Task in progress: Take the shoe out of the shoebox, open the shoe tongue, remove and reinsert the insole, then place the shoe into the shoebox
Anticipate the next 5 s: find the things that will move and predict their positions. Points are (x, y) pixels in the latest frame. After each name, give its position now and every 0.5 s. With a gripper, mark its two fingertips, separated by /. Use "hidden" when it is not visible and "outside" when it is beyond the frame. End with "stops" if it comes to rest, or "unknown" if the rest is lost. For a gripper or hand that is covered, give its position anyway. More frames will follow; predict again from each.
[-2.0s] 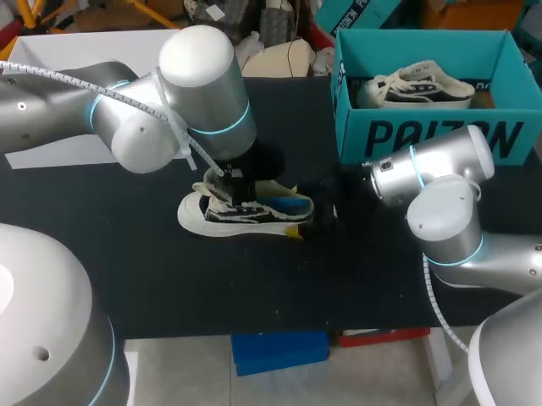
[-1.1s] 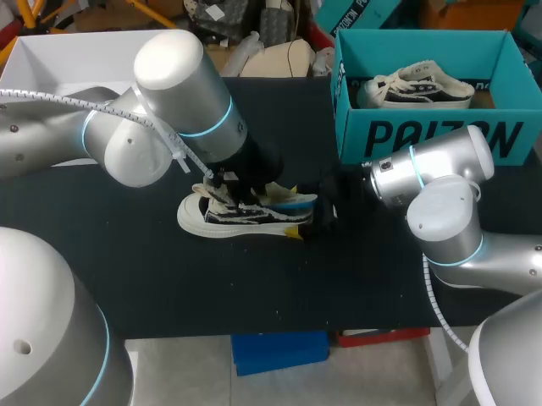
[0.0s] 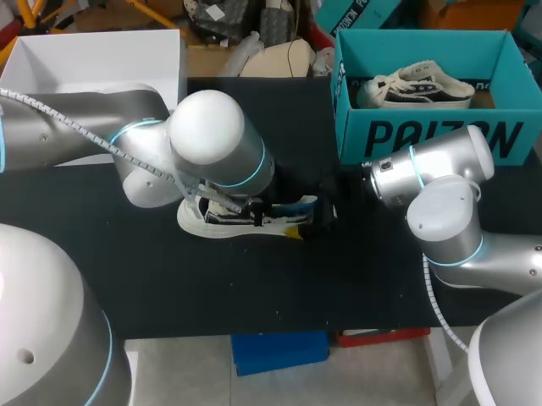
blue and white insole: (256, 207) (256, 207) (258, 205) (273, 196) (307, 169) (307, 160) (313, 157) (324, 136) (330, 110) (334, 95) (334, 95)
robot's left gripper: (277, 193)/(276, 212) (293, 193)/(292, 211) (295, 201)/(295, 205) (306, 193)/(306, 197) (348, 150)/(348, 155) (332, 134)/(332, 138) (336, 127)/(336, 130) (341, 88)/(341, 90) (344, 49)/(344, 51) (348, 28)/(347, 30) (348, 28)/(347, 30)

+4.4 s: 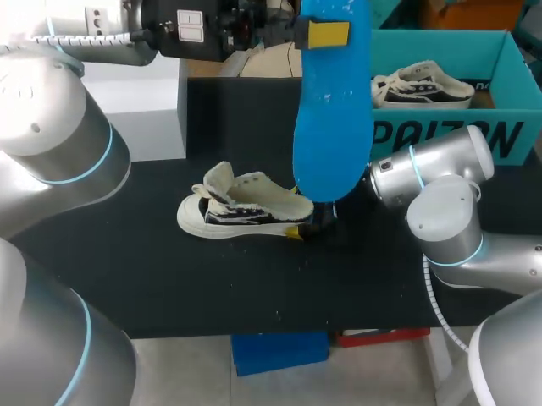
robot's right gripper: (283, 233)/(283, 205) (286, 237)/(285, 205) (296, 227)/(295, 196) (297, 219)/(296, 188) (288, 215)/(287, 185) (284, 223)/(284, 193) (281, 228)/(282, 196) (282, 222)/(283, 190) (291, 223)/(291, 191) stops

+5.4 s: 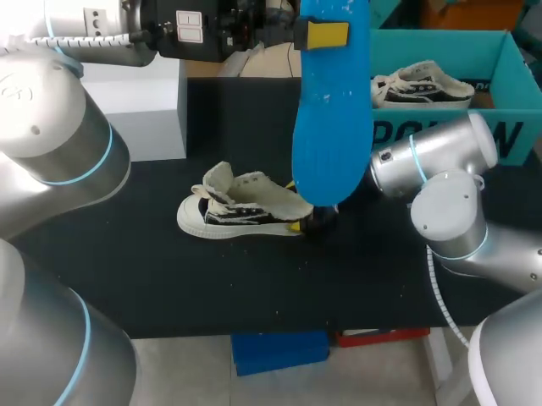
black and white canvas shoe: (245, 206) (245, 206) (245, 206) (245, 206) (245, 206) (245, 206) (245, 206) (245, 206) (245, 206) (263, 178) (267, 167)
robot's right gripper: (285, 229)/(284, 195) (288, 236)/(287, 203) (296, 225)/(295, 191) (285, 209)/(284, 175) (266, 204)/(264, 172) (257, 205)/(256, 176) (255, 204)/(255, 189) (256, 198)/(256, 198) (256, 198)/(256, 198) (284, 172)/(284, 172) (287, 159)/(287, 159)

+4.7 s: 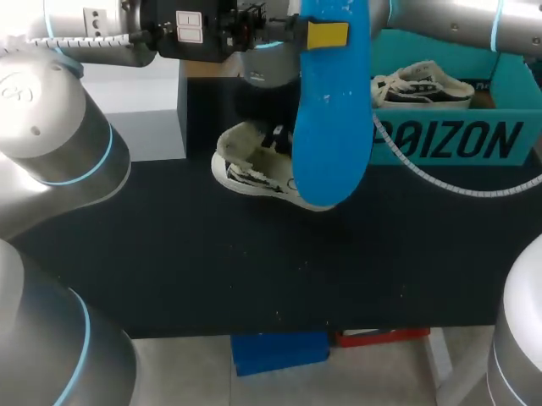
black and white canvas shoe: (270, 167) (266, 167) (263, 163) (268, 180) (271, 183) (274, 185) stops
robot's right gripper: (288, 161)/(288, 161) (286, 161)/(286, 161) (283, 164)/(283, 164) (286, 182)/(286, 182) (289, 195)/(290, 195) (272, 179)/(300, 183) (268, 156)/(308, 167) (274, 148)/(307, 165) (281, 130)/(304, 157) (290, 120)/(300, 152) (297, 117)/(298, 148)

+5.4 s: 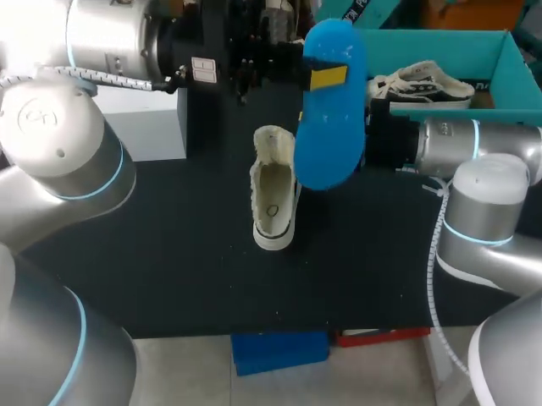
blue and white insole: (331, 107) (329, 127) (329, 142) (314, 164) (300, 187) (286, 200) (283, 188) (279, 190) (270, 170) (270, 153) (270, 150)
robot's left gripper: (346, 62)/(346, 67) (340, 87)/(339, 91) (342, 113)/(341, 118) (308, 187)/(307, 192) (306, 184)/(304, 190) (291, 210)/(289, 215) (289, 211)/(288, 215) (288, 225)/(287, 228) (273, 211)/(273, 213) (276, 185)/(276, 187) (275, 183)/(275, 186)
robot's right gripper: (299, 119)/(297, 150) (299, 118)/(298, 149) (299, 118)/(297, 149) (299, 118)/(297, 149) (299, 119)/(297, 150) (299, 119)/(297, 150) (299, 118)/(297, 149) (299, 118)/(297, 149) (298, 118)/(297, 149) (299, 118)/(297, 150) (289, 128)/(291, 158)

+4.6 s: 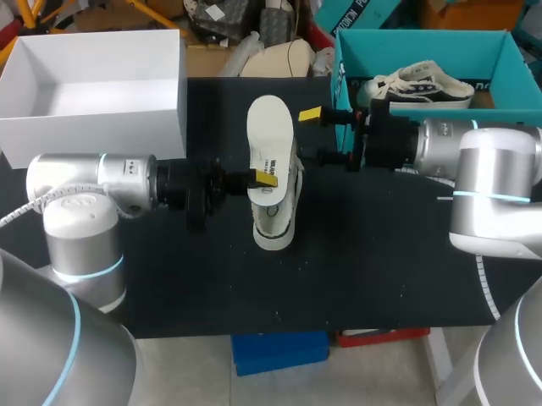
robot's left gripper: (276, 184)/(276, 186) (275, 183)/(275, 186) (275, 183)/(275, 186) (275, 183)/(275, 186) (275, 183)/(275, 186) (265, 179)/(261, 192) (239, 158)/(221, 180) (257, 109)/(229, 129) (259, 110)/(223, 128) (278, 101)/(237, 124) (287, 104)/(236, 121)
robot's right gripper: (298, 119)/(297, 150) (284, 129)/(288, 158) (269, 143)/(270, 156) (268, 143)/(269, 150) (265, 147)/(266, 149) stops

